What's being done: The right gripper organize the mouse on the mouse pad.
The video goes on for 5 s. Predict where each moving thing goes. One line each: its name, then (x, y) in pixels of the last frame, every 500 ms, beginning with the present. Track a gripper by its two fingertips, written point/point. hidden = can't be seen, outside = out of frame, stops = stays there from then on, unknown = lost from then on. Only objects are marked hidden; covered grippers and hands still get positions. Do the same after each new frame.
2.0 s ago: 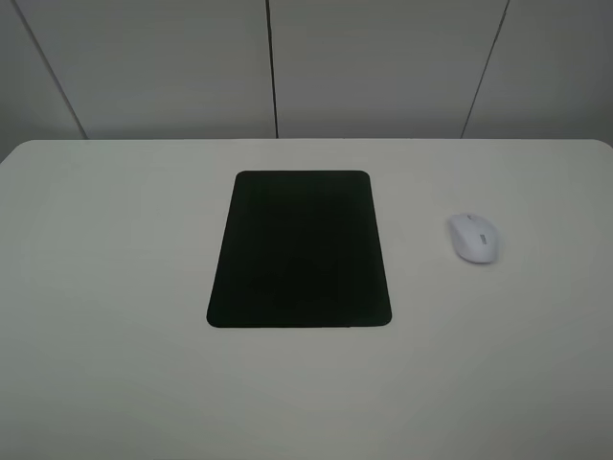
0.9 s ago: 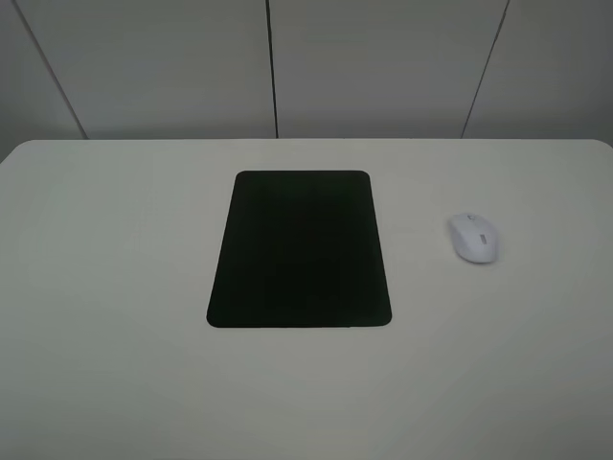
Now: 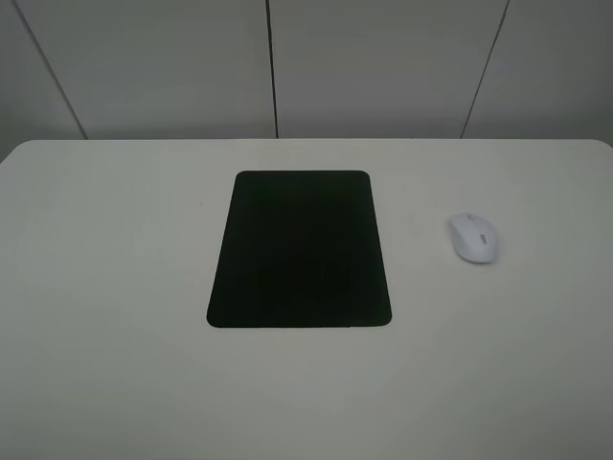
right gripper: outside outside (540, 173)/(609, 163) (484, 191)/(555, 180) (459, 196)/(531, 186) (455, 196)/(523, 189) (451, 205)/(515, 201) (450, 218)/(510, 216) (449, 230)/(506, 231) (445, 241)/(501, 240) (444, 241)/(500, 241)

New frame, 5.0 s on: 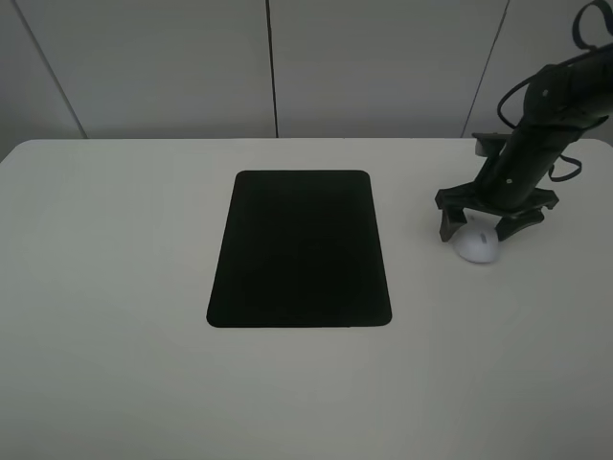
white computer mouse: (474, 238) (474, 238) (474, 237) (475, 237) (463, 230) (414, 202) (365, 173) (330, 191) (308, 203) (304, 216) (307, 214)
right gripper: (443, 241)/(500, 241) (445, 244)/(501, 244) (448, 244)/(500, 244) (451, 244)/(498, 243) (441, 238)/(485, 236) (391, 211)/(436, 207) (341, 184)/(387, 179) (308, 199)/(352, 197) (286, 211)/(330, 209) (284, 224)/(325, 223) (287, 222)/(328, 221)

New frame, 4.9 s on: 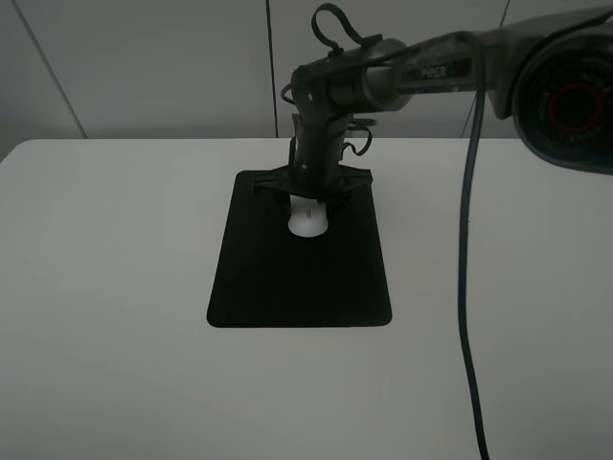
right gripper: (287, 221)/(329, 220) (285, 223)/(326, 222) (285, 227)/(326, 226) (281, 221)/(328, 219) (276, 214)/(331, 212) (271, 207)/(334, 204) (277, 184)/(337, 180) (324, 171)/(382, 165) (424, 167)/(484, 167) (533, 137)/(569, 137) outside

